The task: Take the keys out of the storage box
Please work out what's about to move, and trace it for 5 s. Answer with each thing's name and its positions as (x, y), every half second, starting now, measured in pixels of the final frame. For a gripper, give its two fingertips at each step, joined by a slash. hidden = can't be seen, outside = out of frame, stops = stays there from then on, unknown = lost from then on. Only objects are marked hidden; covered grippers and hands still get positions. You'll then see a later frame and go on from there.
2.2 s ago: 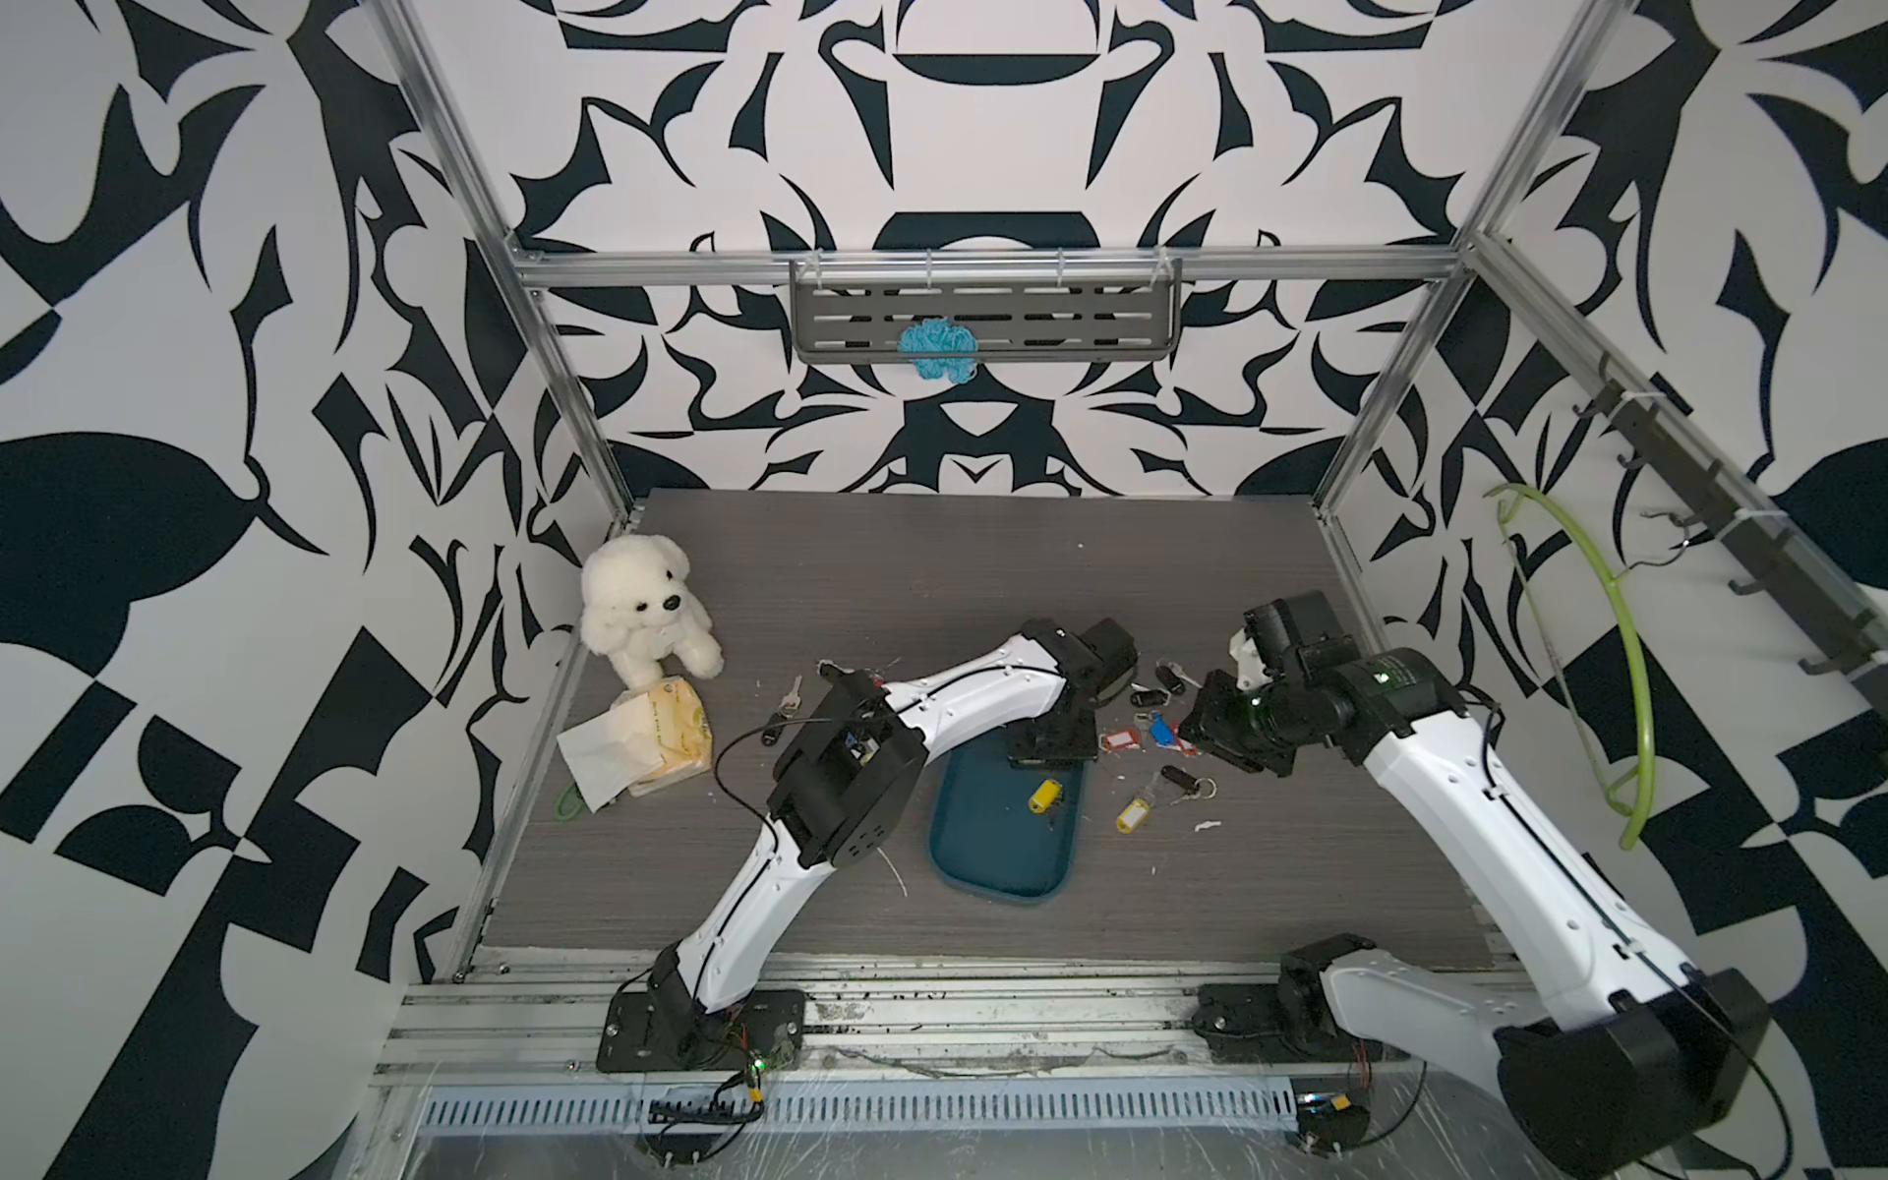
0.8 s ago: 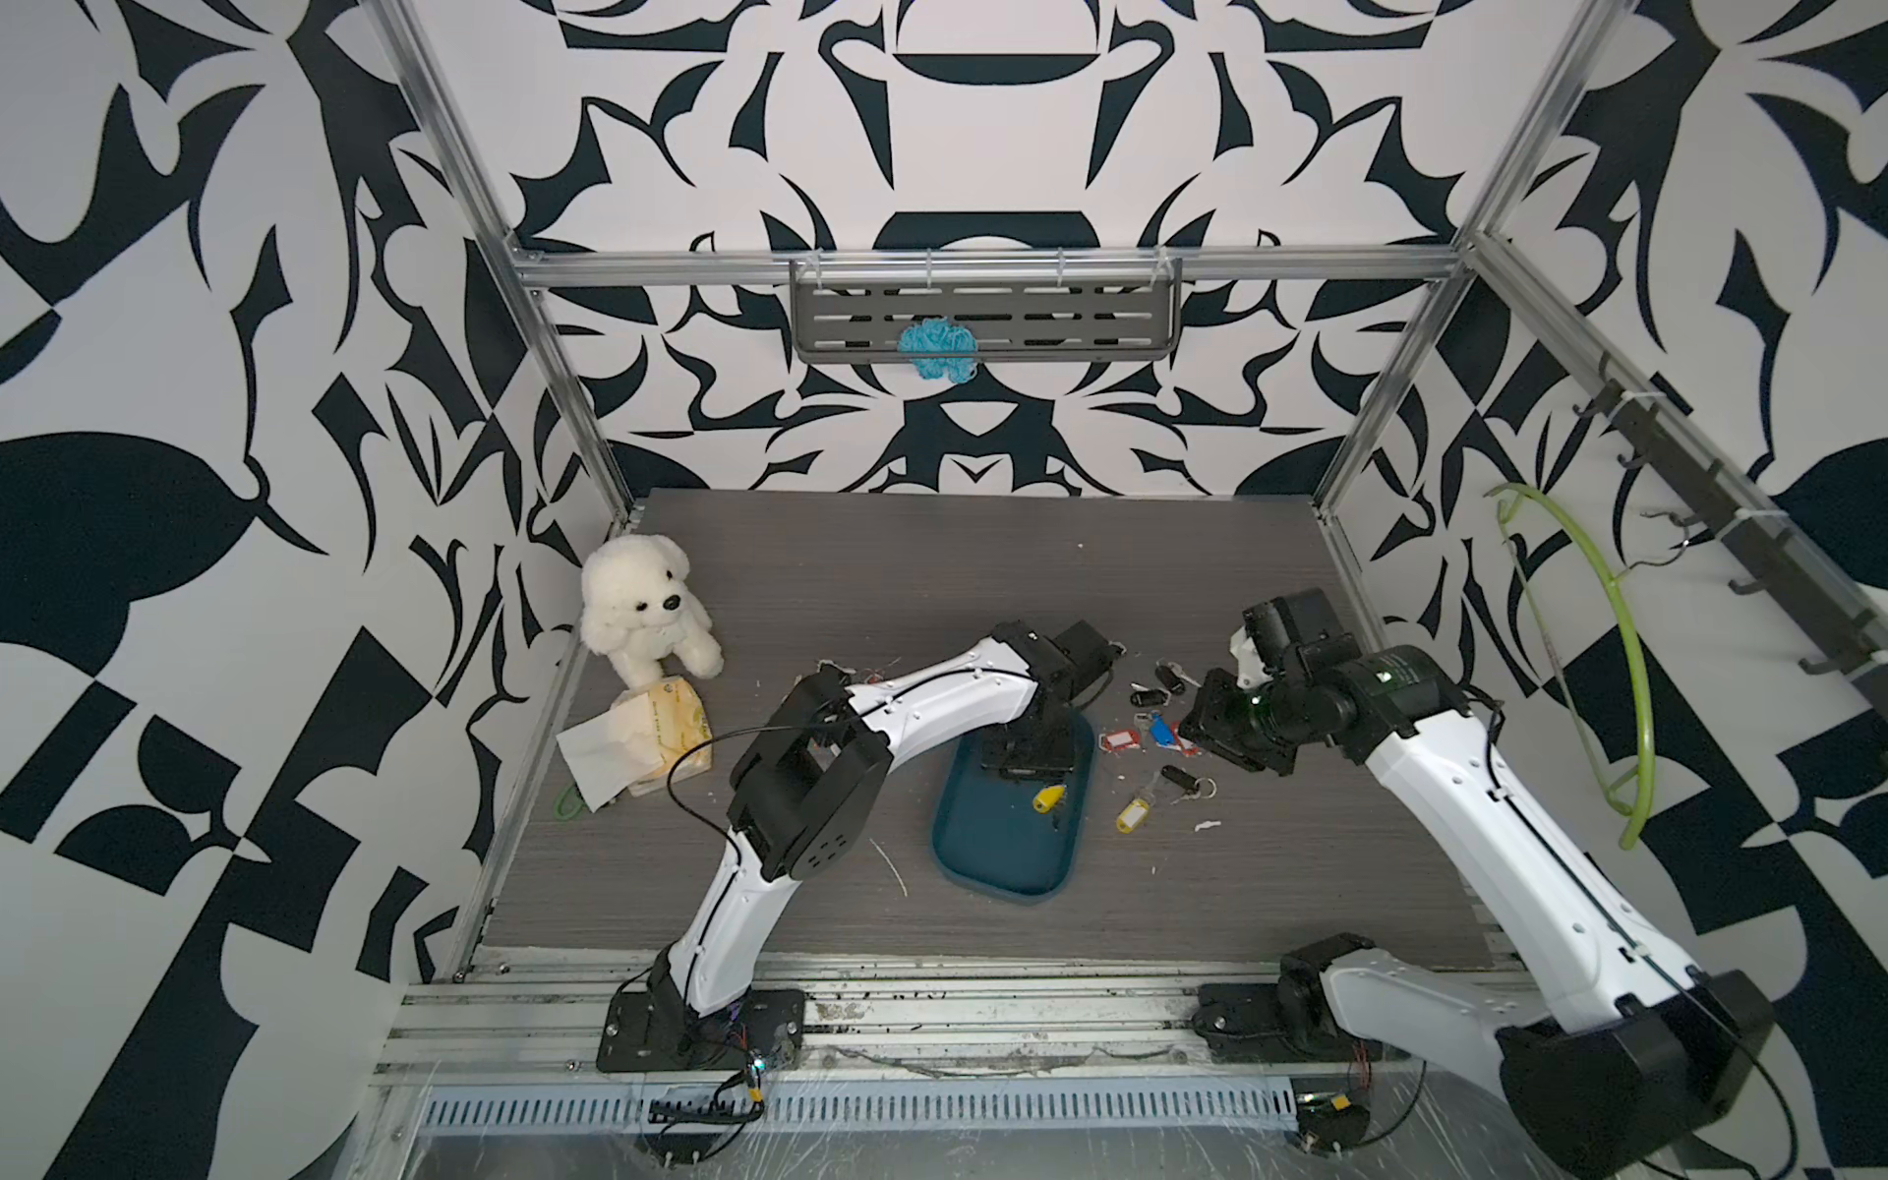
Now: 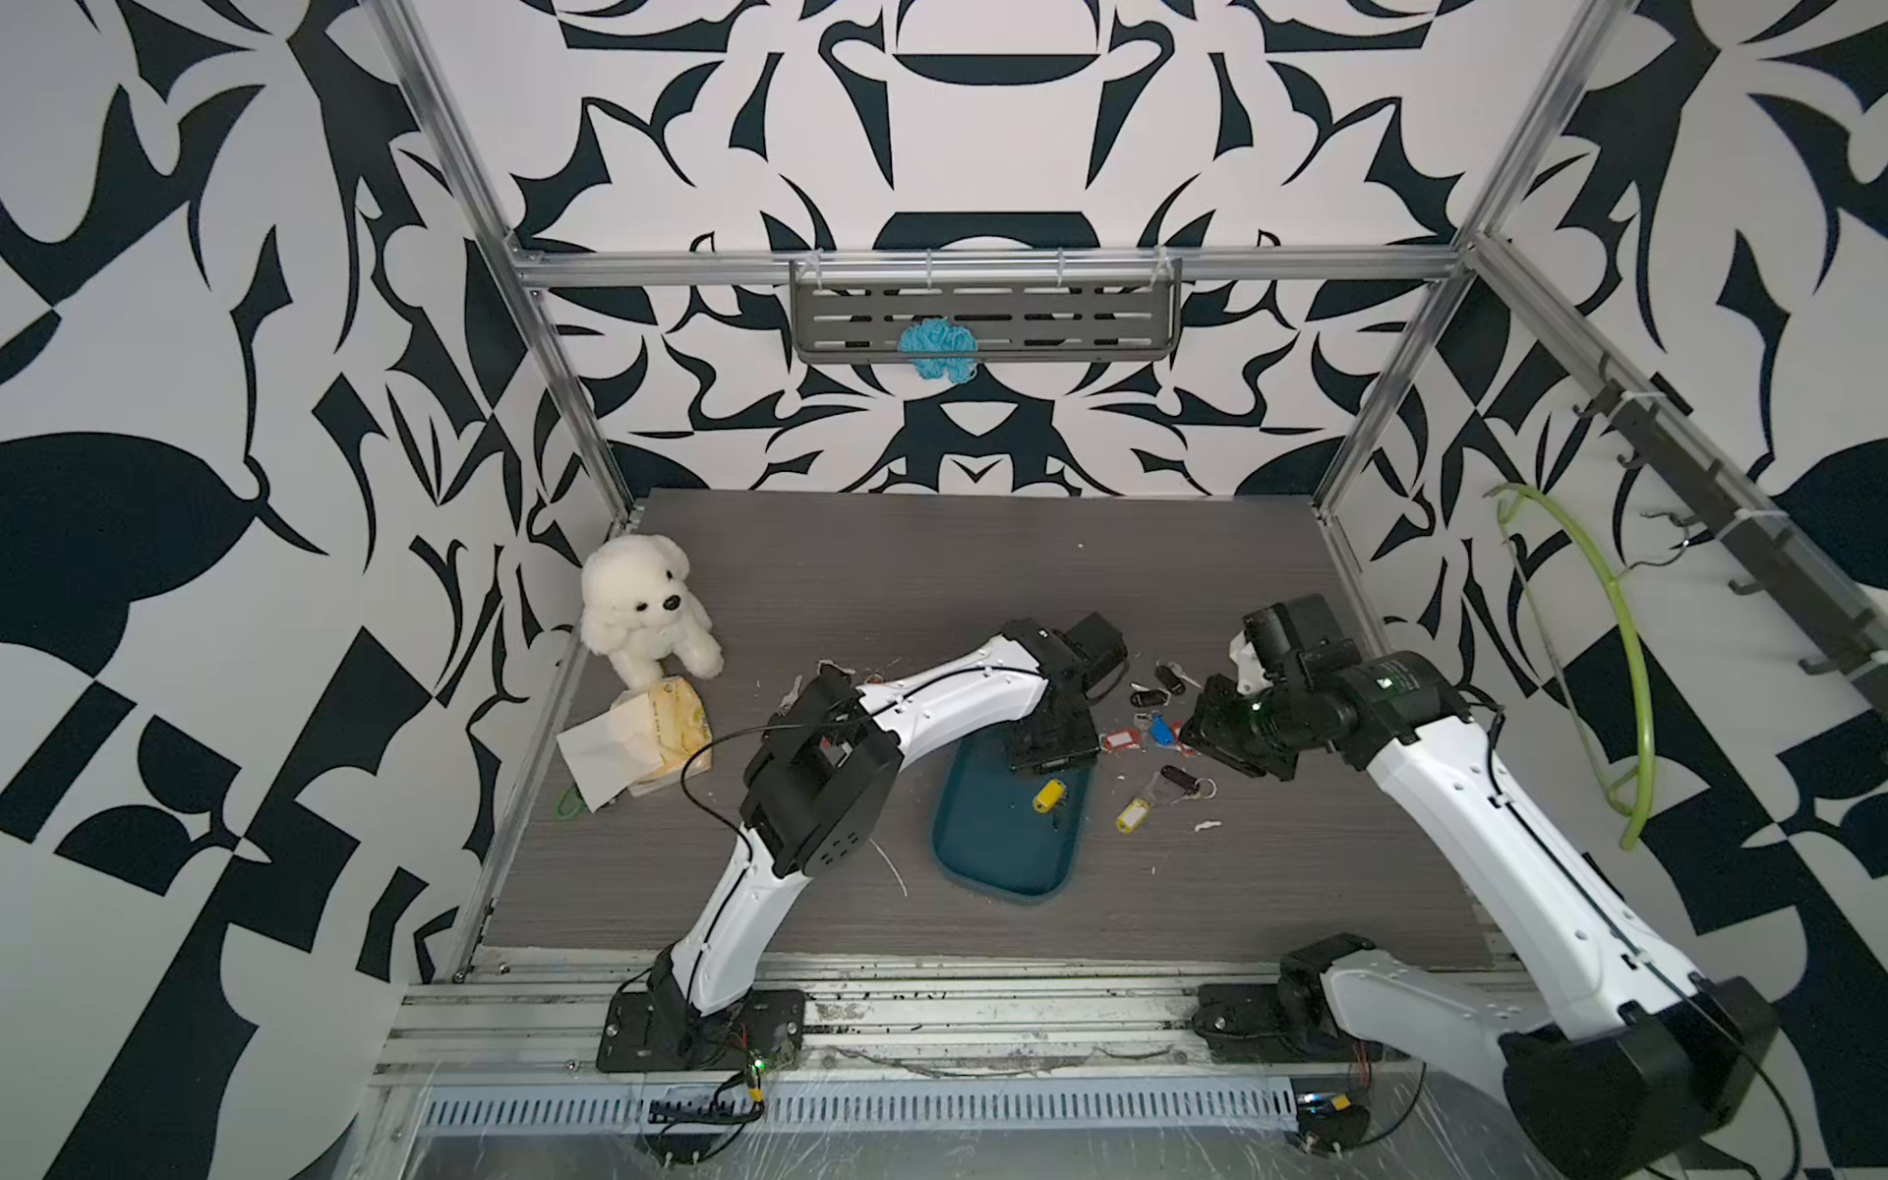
key with yellow tag: (1047, 796) (1052, 793) (1057, 789) (1059, 788) (1050, 769) (1033, 762) stops
robot's left gripper: (1042, 779)/(1077, 770) (1052, 786)/(1082, 779) (1051, 801)/(1077, 795) (1063, 786)/(1085, 781) (1071, 772)/(1072, 772) (1036, 766)/(1045, 764) (1027, 742)/(1063, 739) (1025, 754)/(1051, 748) (1012, 776)/(1037, 769) (1015, 770)/(1041, 762) (1028, 756)/(1056, 747)

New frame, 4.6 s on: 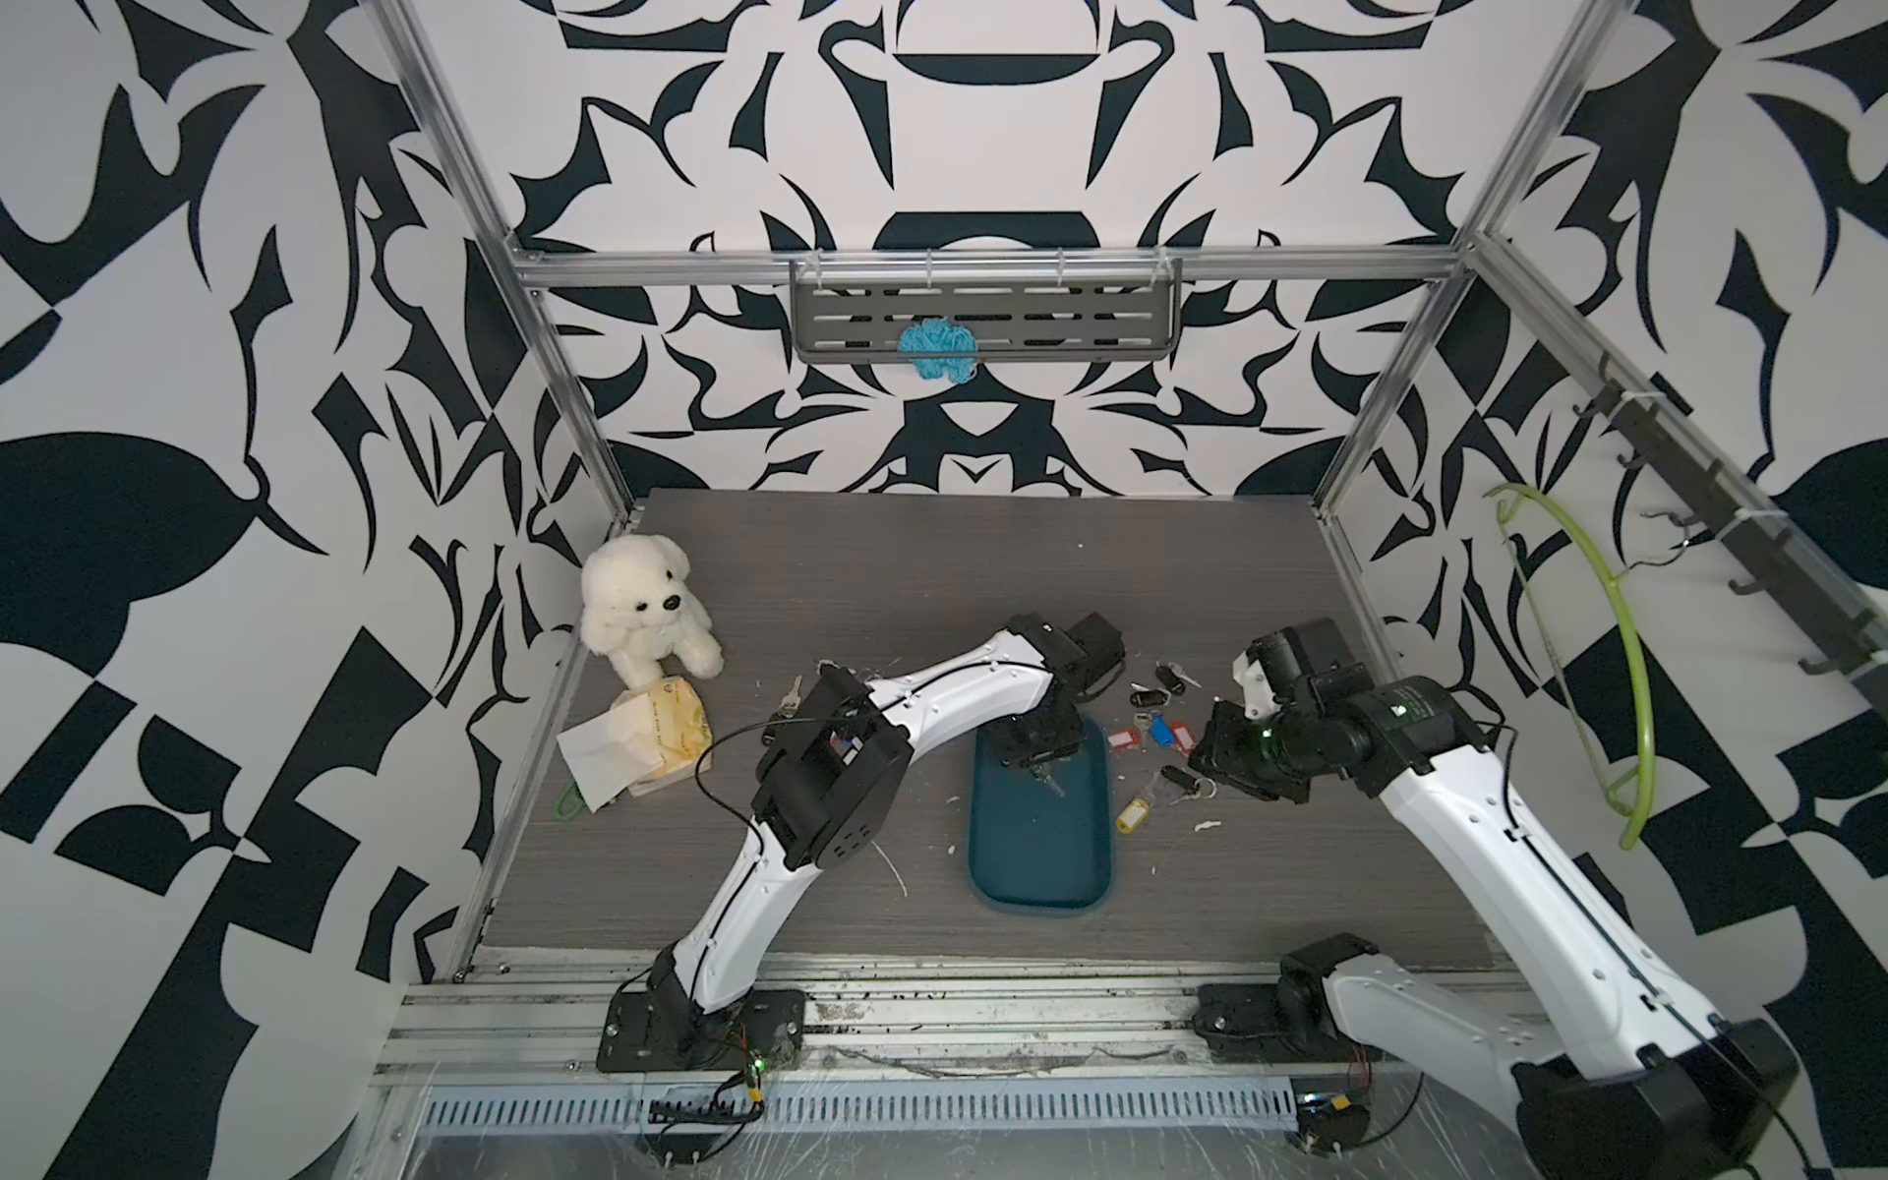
key with yellow tag: (1030, 761) (1030, 761) (1030, 761) (1030, 761) (1037, 766) (973, 734) hidden (876, 796) stops
robot's left gripper: (1020, 766)/(1047, 757) (1033, 751)/(1061, 742) (1031, 757)/(1056, 750) (1030, 766)/(1051, 759) (1039, 768)/(1040, 767) (1031, 708)/(1032, 708) (865, 775)/(866, 775) (863, 799)/(912, 780) (845, 747)/(910, 722) (839, 761)/(906, 741) (843, 768)/(909, 749)
robot's right gripper: (1184, 755)/(1202, 763) (1184, 757)/(1202, 764) (1186, 761)/(1203, 768) (1186, 763)/(1203, 770) (1187, 765)/(1204, 771) (1187, 765)/(1204, 772) (1174, 763)/(1190, 770) (1126, 766)/(1161, 778) (1075, 759)/(1104, 772) (1041, 748)/(1075, 767) (1035, 726)/(1039, 727)

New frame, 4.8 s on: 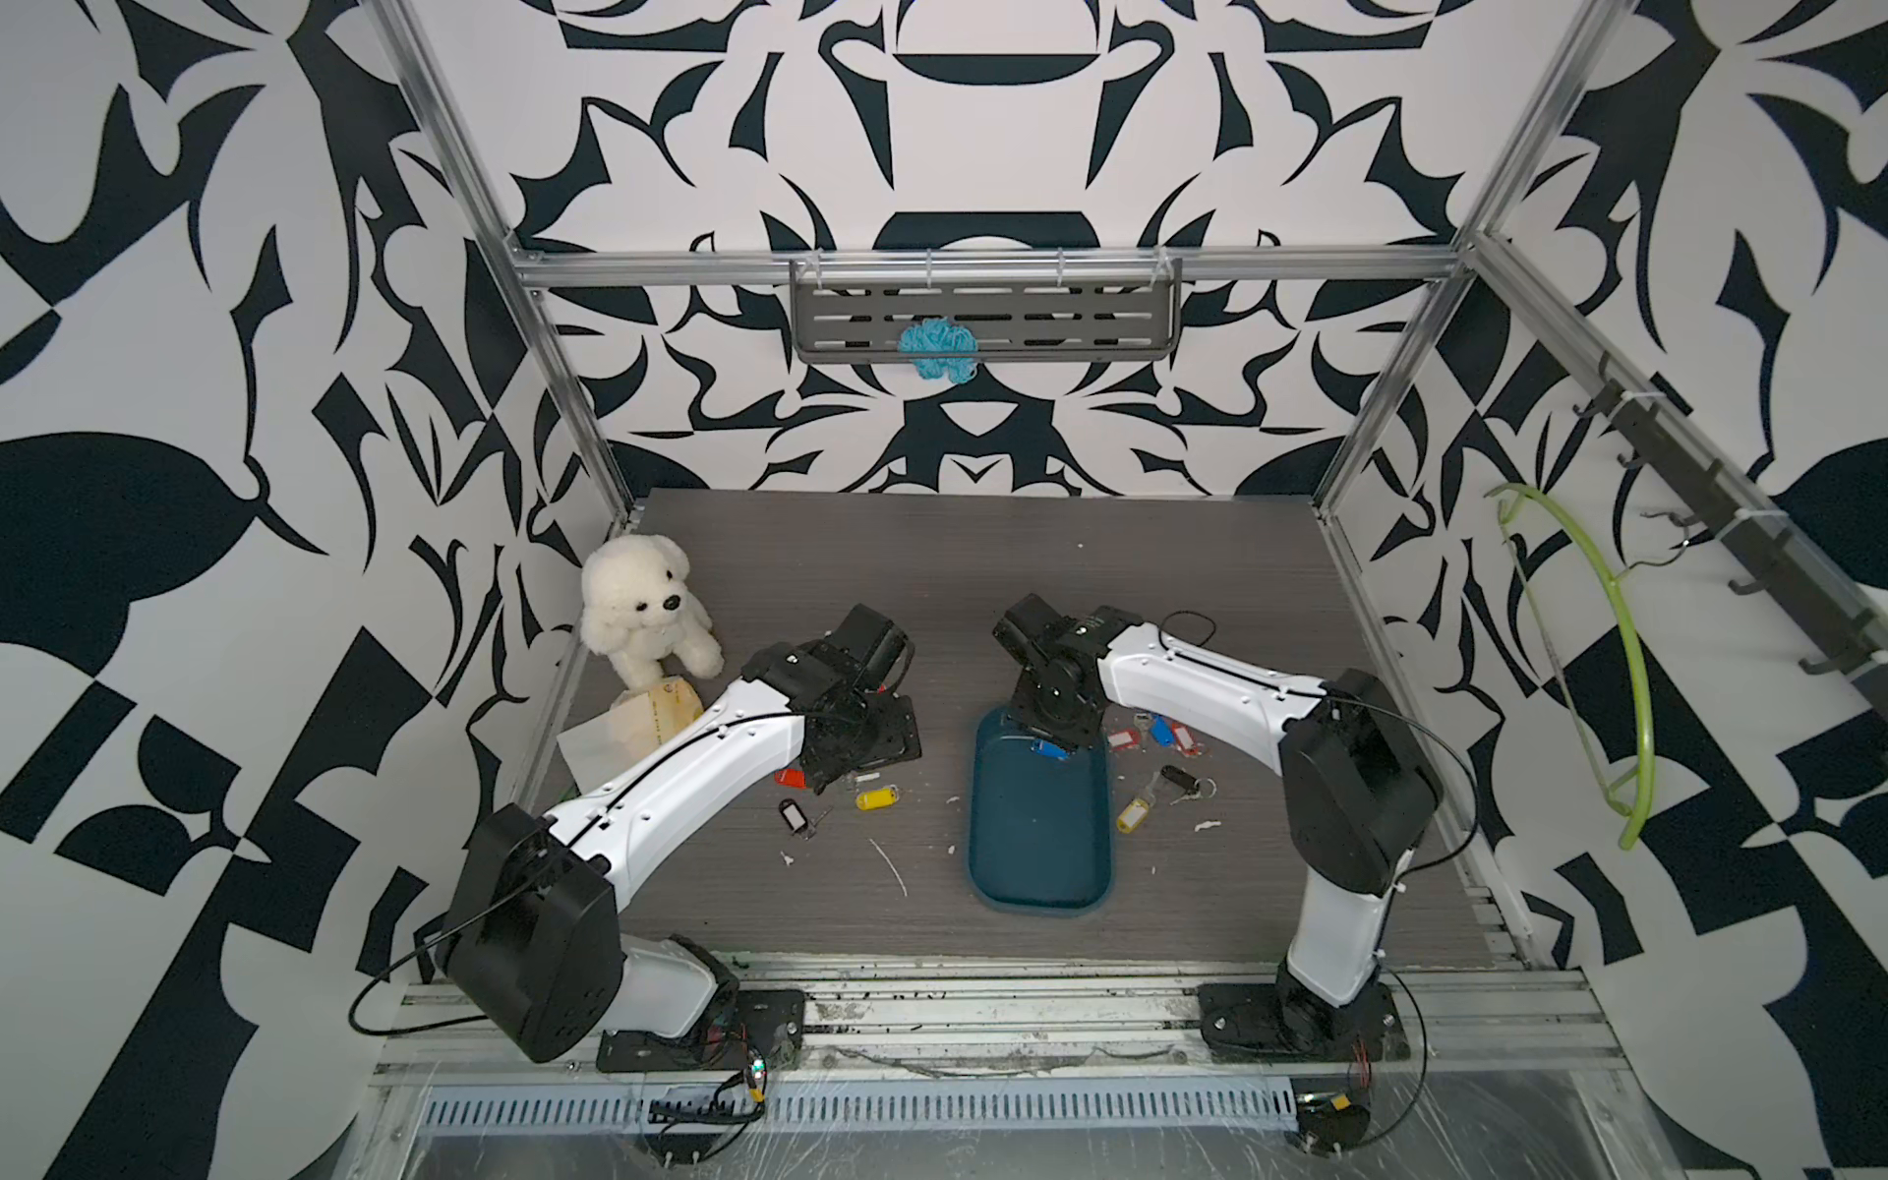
key with blue tag: (1050, 749) hidden hidden hidden (1050, 752) (1050, 752) hidden hidden (1050, 755) (1056, 765) (1071, 789)
robot's left gripper: (842, 765)/(909, 746) (847, 769)/(911, 750) (855, 767)/(918, 746) (859, 768)/(920, 748) (860, 770)/(921, 748) (864, 773)/(925, 752) (868, 777)/(928, 756) (873, 783)/(934, 763) stops
robot's right gripper: (1027, 724)/(1048, 733) (1038, 738)/(1038, 738) (1038, 753)/(1038, 753) (1029, 762)/(1042, 764) (1041, 750)/(1078, 746) (1038, 745)/(1070, 735) (1042, 768)/(1070, 760) (1040, 763)/(1059, 759) (1074, 751)/(1074, 751) (1071, 742)/(1071, 742) (1054, 775)/(1055, 776)

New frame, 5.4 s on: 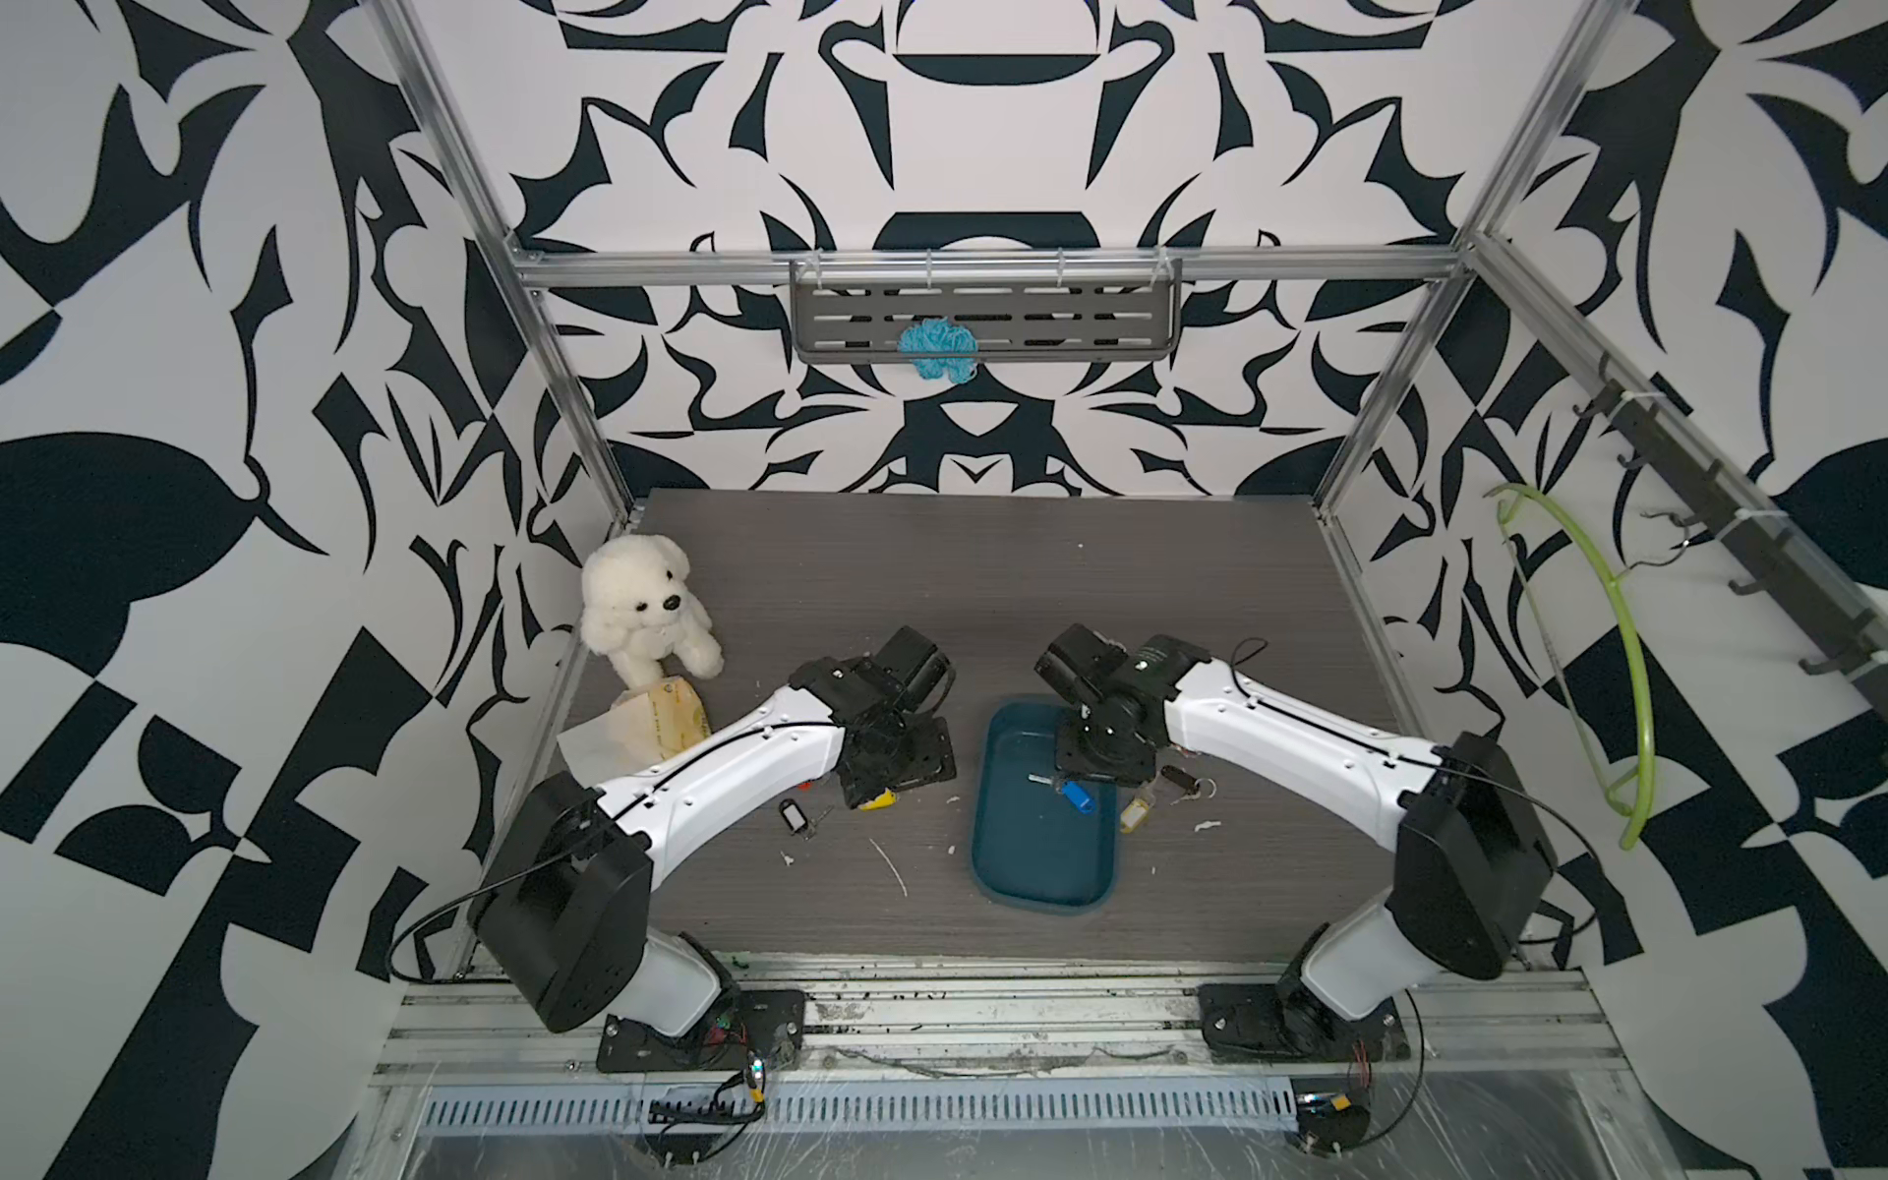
key with blue tag: (1074, 794) (1074, 794) (1074, 794) (1074, 794) (1076, 792) (1068, 729) hidden (1195, 735) (1195, 737) stops
robot's left gripper: (884, 788)/(946, 771) (885, 788)/(947, 771) (885, 788)/(947, 771) (885, 789)/(946, 773) (884, 789)/(946, 773) (880, 786)/(943, 771) (862, 751)/(928, 732) (832, 748)/(896, 724) (769, 692)/(844, 672) (643, 677)/(734, 654) (648, 708)/(725, 688)
robot's right gripper: (1064, 765)/(1096, 770) (1054, 782)/(1080, 792) (1059, 775)/(1080, 787) (1059, 776)/(1078, 789) (1067, 781)/(1067, 781) (1085, 713)/(1085, 713) (1214, 713)/(1214, 713) (1195, 714)/(1195, 714) (1203, 660)/(1246, 682) (1248, 657)/(1331, 674) (1200, 694)/(1273, 699)

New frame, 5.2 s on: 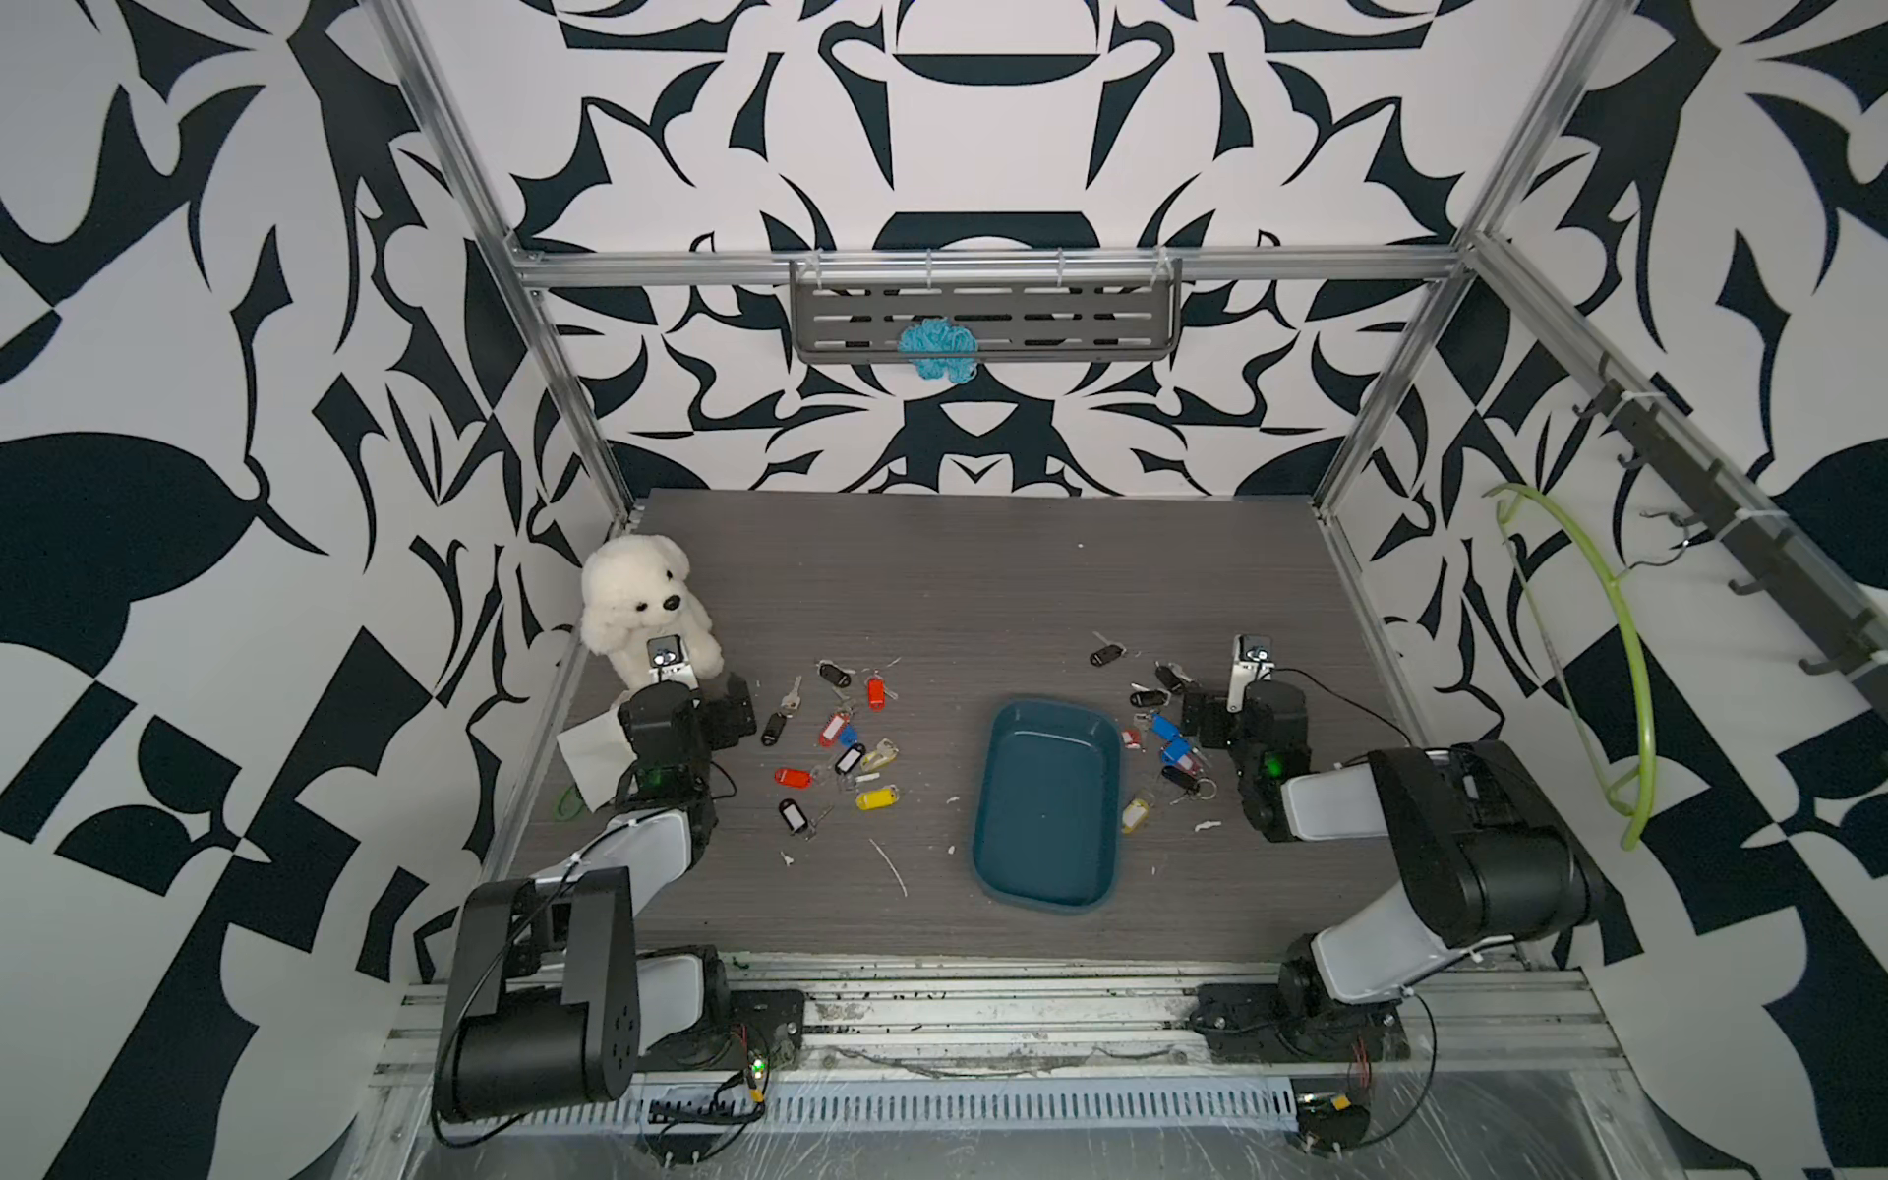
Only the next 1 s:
robot's left gripper: (656, 694)/(732, 678) (715, 666)/(789, 664) (708, 674)/(780, 668)

